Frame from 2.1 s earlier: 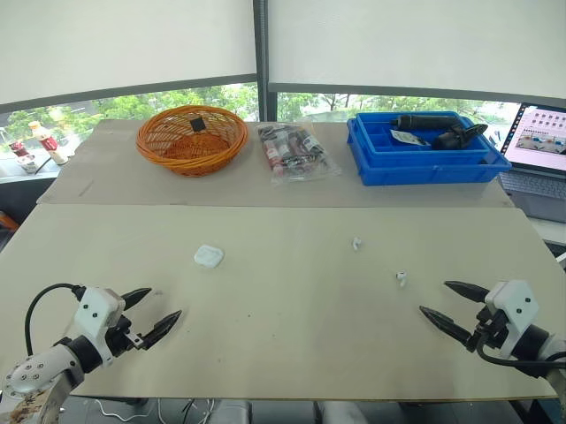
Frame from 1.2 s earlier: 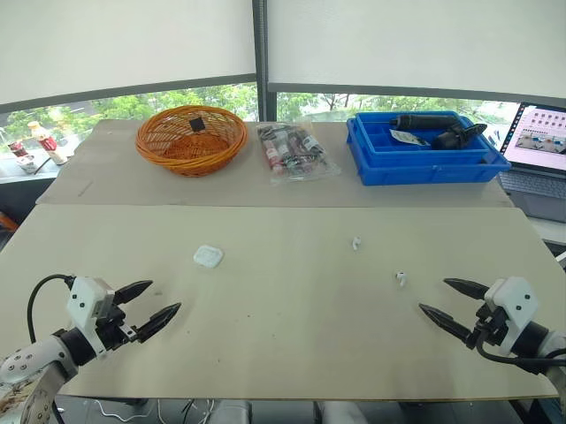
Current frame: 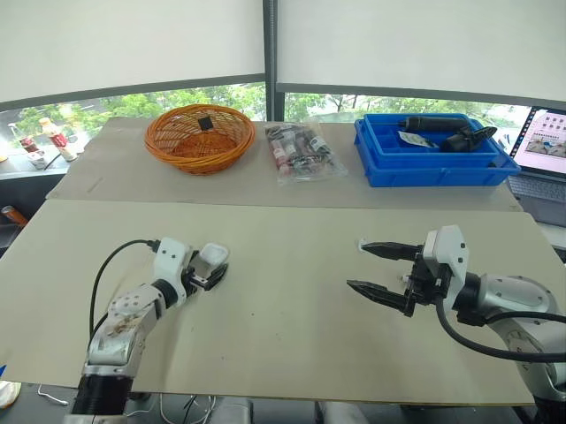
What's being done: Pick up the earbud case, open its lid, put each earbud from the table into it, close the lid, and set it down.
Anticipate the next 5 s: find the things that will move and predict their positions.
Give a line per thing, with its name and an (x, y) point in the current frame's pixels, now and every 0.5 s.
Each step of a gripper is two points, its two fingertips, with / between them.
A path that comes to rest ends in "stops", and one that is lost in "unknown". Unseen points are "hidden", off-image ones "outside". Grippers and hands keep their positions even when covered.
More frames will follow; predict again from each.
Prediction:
white earbud case: (213, 254) (212, 250) (254, 262) (314, 278) (317, 278) (321, 283) (329, 293) (326, 295) (325, 298) stops
left gripper: (200, 251)/(228, 263) (202, 246)/(225, 255) (248, 251)/(263, 273) (316, 260)/(317, 299) (319, 260)/(320, 299) (318, 263)/(321, 303) (317, 269)/(323, 313) (323, 287)/(327, 304) (322, 289)/(325, 307) (320, 288)/(322, 319) (320, 290)/(323, 314)
right gripper: (347, 282)/(360, 246) (345, 285)/(358, 250) (331, 294)/(345, 266) (309, 297)/(322, 279) (306, 292)/(318, 284) (313, 297)/(323, 285) (327, 307)/(333, 288) (325, 308)/(330, 290) stops

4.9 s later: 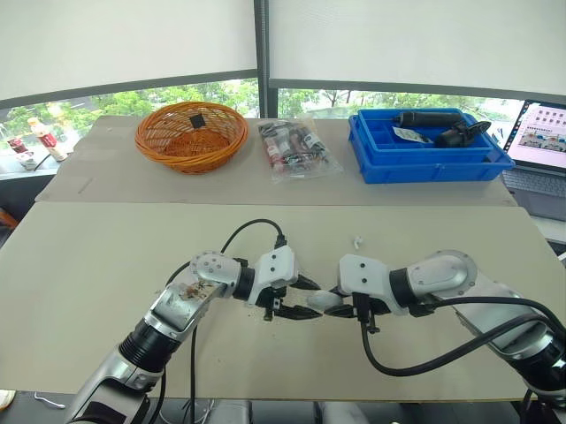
white earbud case: (325, 300) (324, 299) (320, 293) (313, 284) (303, 270) (293, 261) (282, 255) (271, 249) (268, 247) (268, 252) (267, 268)
white earbud: (357, 242) (357, 242) hidden hidden (363, 245) (362, 244) (360, 243) (358, 242) hidden hidden (400, 335)
left gripper: (321, 289)/(323, 315) (317, 292)/(322, 308) (314, 288)/(319, 303) (307, 281)/(312, 295) (298, 271)/(303, 283) (287, 264)/(293, 274) (277, 259)/(284, 268) (267, 254)/(274, 261) (264, 252)/(271, 259) (264, 257)/(272, 265) (262, 272)/(270, 281)
right gripper: (324, 312)/(328, 293) (325, 316)/(326, 290) (322, 303)/(325, 263) (326, 296)/(334, 252) (344, 295)/(359, 254) (350, 284)/(370, 250) (348, 266)/(371, 244) (346, 248)/(372, 237) (350, 239)/(364, 235) (338, 253)/(348, 247) (379, 324)/(380, 314)

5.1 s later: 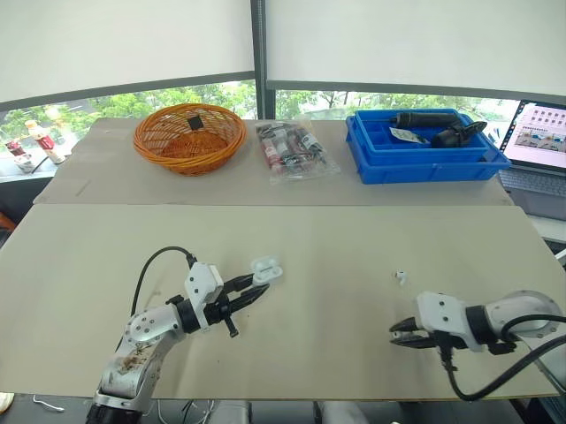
white earbud case: (266, 271) (266, 277) (268, 280) (271, 283) (272, 284) (275, 282) (279, 279) (279, 280) (280, 283) (283, 286) (284, 286)
white earbud: (400, 335) (412, 342) (414, 344) (415, 344) (415, 344) (413, 337) (408, 332) (404, 338) (404, 339) (404, 339) (397, 332)
left gripper: (262, 276)/(270, 284) (262, 281)/(269, 291) (263, 284)/(271, 294) (266, 287)/(274, 296) (267, 287)/(275, 298) (270, 286)/(278, 296) (273, 282)/(281, 293) (273, 283)/(281, 294) (274, 286)/(282, 297) (277, 289)/(285, 299) (278, 288)/(286, 299)
right gripper: (390, 341)/(389, 330) (402, 350)/(398, 332) (407, 352)/(402, 330) (413, 353)/(410, 330) (413, 353)/(410, 331) (408, 344)/(406, 332) (401, 338)/(401, 327) (398, 346)/(399, 328) (401, 350)/(402, 322) (400, 350)/(401, 326) (392, 339)/(394, 326)

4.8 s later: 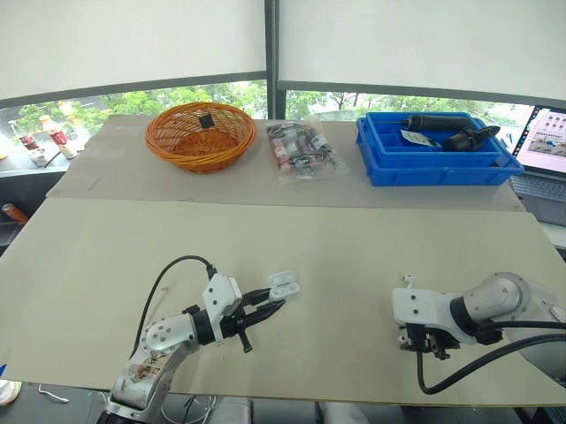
white earbud case: (284, 286) (285, 285) (298, 258) (304, 232) (305, 230) (302, 231) (301, 233) (299, 234) (301, 234) (291, 233) (276, 236)
white earbud: (404, 340) (386, 320) (332, 256) (294, 220) (299, 221) (297, 225) (297, 227) (295, 232) (296, 236) (287, 238) (273, 241)
left gripper: (278, 289)/(286, 299) (280, 288)/(288, 298) (293, 262)/(302, 271) (300, 236)/(309, 246) (300, 234)/(310, 244) (297, 236)/(306, 246) (295, 238)/(304, 249) (293, 240)/(302, 252) (294, 238)/(304, 249) (285, 237)/(296, 246) (272, 240)/(282, 249)
right gripper: (400, 347)/(401, 334) (380, 326)/(383, 315) (324, 260)/(332, 252) (285, 222)/(295, 216) (290, 223)/(300, 216) (288, 227)/(299, 221) (288, 228)/(299, 222) (283, 235)/(297, 227) (283, 245)/(310, 230) (343, 275)/(377, 252) (421, 310)/(457, 289)

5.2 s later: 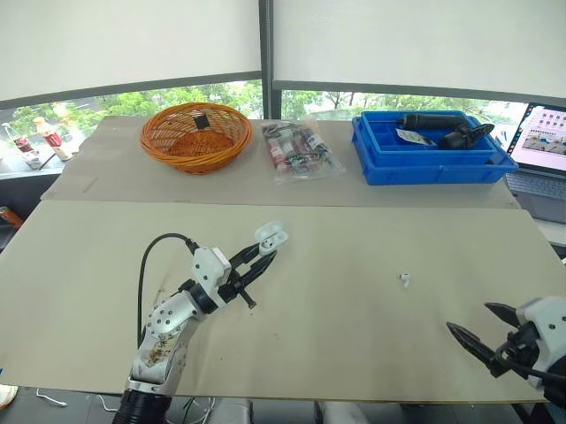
white earbud case: (272, 238) (273, 241) (275, 243) (276, 245) (274, 254) (273, 263) (274, 263) (279, 268) (279, 270) (283, 260) (292, 242)
white earbud: (268, 243) (269, 247) (271, 248) (272, 250) (271, 259) (270, 269) (271, 269) (276, 274) (275, 276) (280, 266) (288, 248)
white earbud: (405, 279) (407, 280) (405, 279) hidden hidden (438, 356) (443, 358) (444, 359) (443, 358) (408, 312) (347, 238)
left gripper: (267, 242)/(277, 251) (268, 245)/(278, 255) (270, 246)/(280, 255) (271, 248)/(281, 257) (270, 258)/(279, 267) (268, 267)/(278, 276) (269, 267)/(279, 277) (274, 271)/(284, 282) (274, 273)/(283, 284) (278, 263)/(288, 274) (286, 245)/(297, 255)
right gripper: (447, 322)/(485, 304) (397, 275)/(435, 268) (391, 275)/(417, 271) (402, 284)/(412, 280) (417, 324)/(420, 316) (432, 363)/(428, 352) (432, 369)/(421, 335) (439, 373)/(431, 341) (438, 367)/(433, 347) (402, 318)/(403, 306) (339, 242)/(345, 231)

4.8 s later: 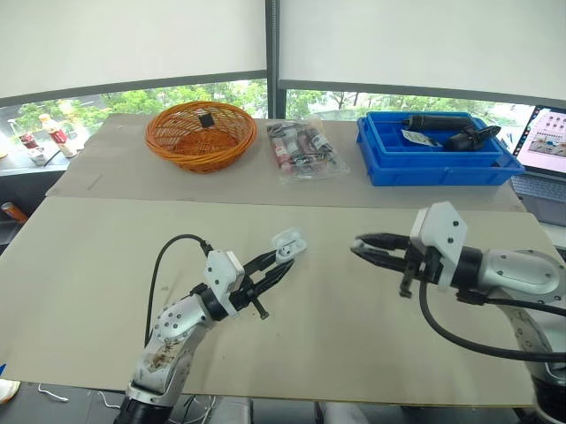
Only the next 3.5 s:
white earbud case: (289, 246) (296, 236) (300, 228) (300, 230) (307, 237) (337, 274) (340, 276) (337, 271)
white earbud: (286, 252) (292, 241) (297, 233) (296, 234) (303, 242) (331, 277) hidden hidden
white earbud: (358, 245) (331, 228) (309, 216) (307, 223) (315, 238) (346, 278) hidden hidden
left gripper: (284, 249)/(294, 259) (290, 239)/(301, 250) (295, 232)/(306, 243) (295, 232)/(305, 243) (301, 240)/(311, 251) (330, 274)/(336, 289) (332, 274)/(338, 287) (329, 269)/(336, 280)
right gripper: (350, 249)/(356, 238) (323, 231)/(330, 220) (301, 218)/(310, 208) (303, 227)/(313, 213) (319, 237)/(335, 217) (342, 247)/(347, 241) (351, 264)/(354, 261) (355, 276)/(357, 272)

